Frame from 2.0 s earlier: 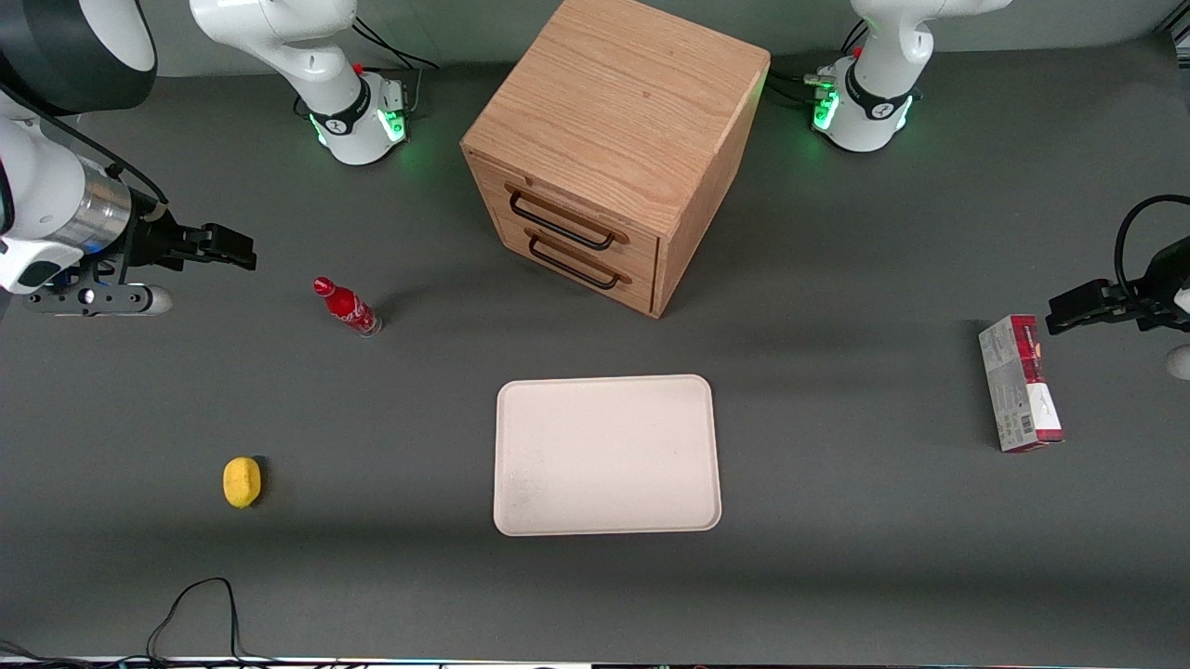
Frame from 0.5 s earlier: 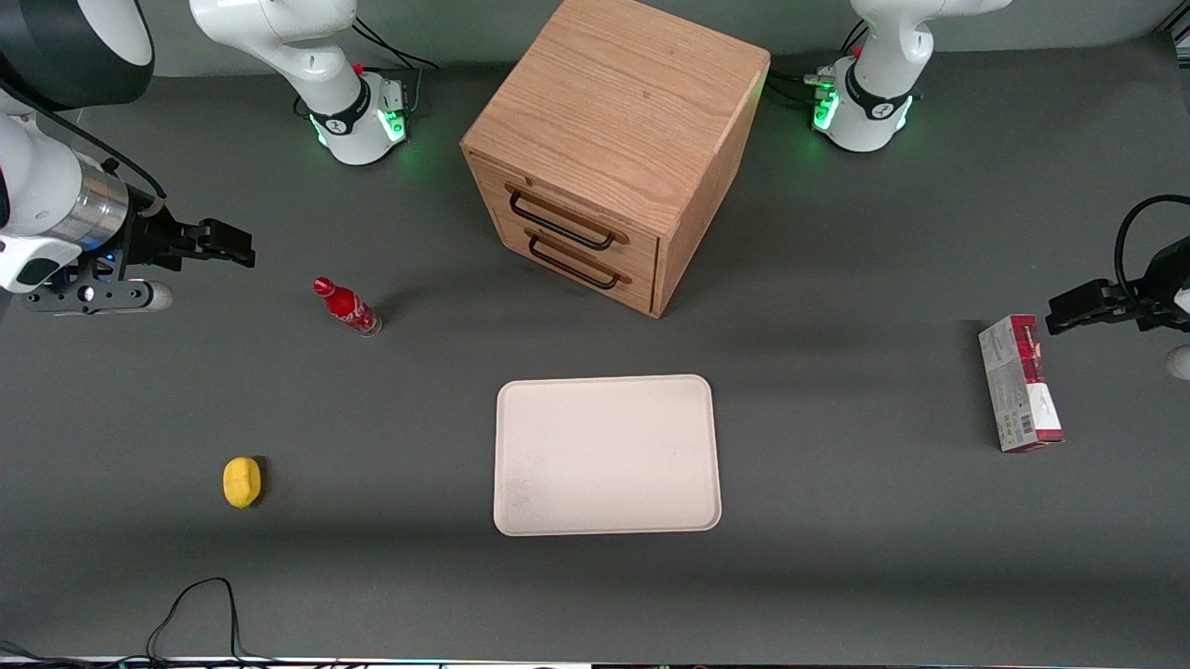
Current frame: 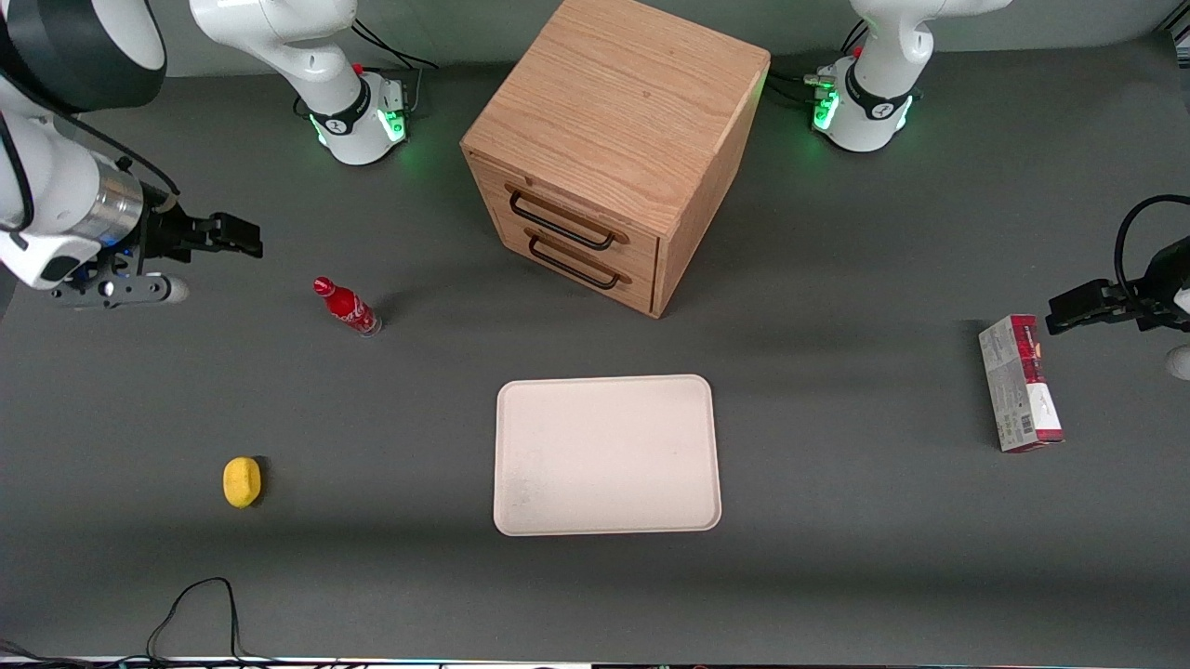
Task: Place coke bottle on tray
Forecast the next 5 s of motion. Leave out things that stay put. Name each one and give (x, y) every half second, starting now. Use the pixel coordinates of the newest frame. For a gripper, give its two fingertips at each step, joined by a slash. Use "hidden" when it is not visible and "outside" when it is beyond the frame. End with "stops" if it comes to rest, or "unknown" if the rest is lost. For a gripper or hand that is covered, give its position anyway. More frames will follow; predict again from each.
red coke bottle: (348, 307) (348, 307) (348, 307) (348, 307) (348, 307) (348, 307) (348, 307) (345, 308) (328, 312) (283, 315) (313, 338)
gripper: (193, 253)/(259, 249) (206, 204)/(269, 196) (238, 245)/(296, 238) (283, 284)/(335, 279) (293, 290)/(343, 285) (296, 289)/(346, 284) (314, 290)/(337, 287) (317, 290)/(334, 288) (294, 296)/(312, 294) (229, 291)/(251, 289) (253, 326)/(275, 324)

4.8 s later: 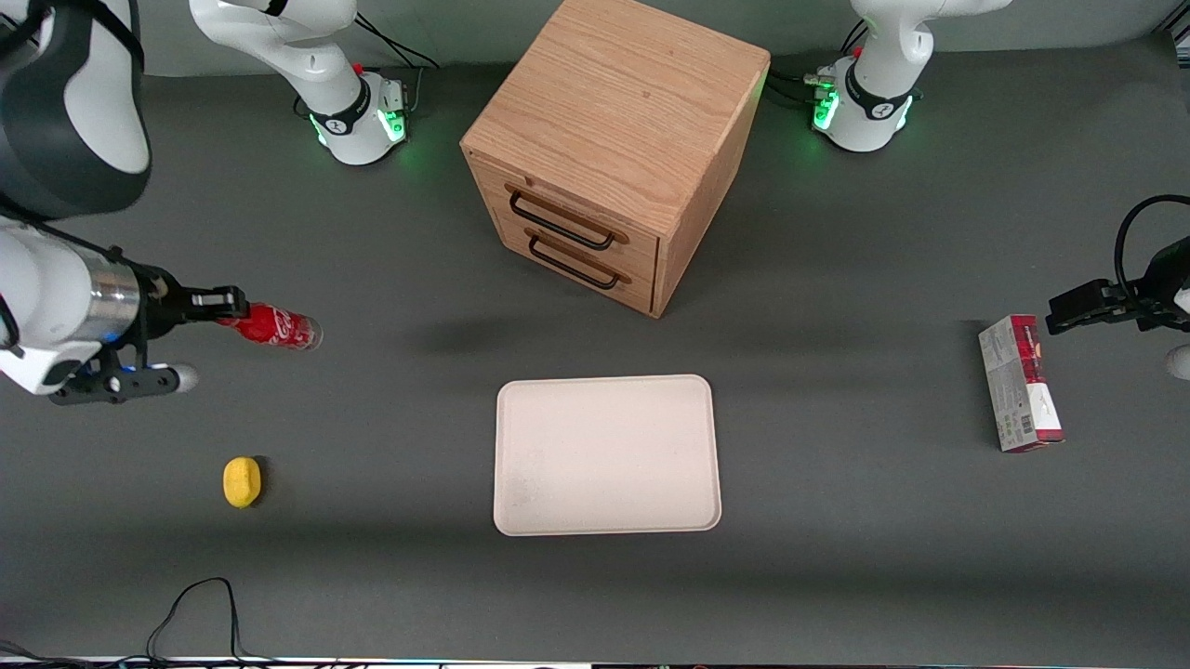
red coke bottle: (271, 325) (374, 356) (422, 392) (465, 437) (497, 475) (513, 481) stops
gripper: (224, 312)/(246, 310) (336, 346)/(357, 346) (387, 380)/(407, 381) (442, 427)/(461, 431) (470, 454)/(488, 459) (488, 460)/(506, 465) (479, 463)/(506, 471) (457, 450)/(512, 465) (383, 392)/(447, 399) (262, 302)/(324, 297) (216, 273)/(278, 265)

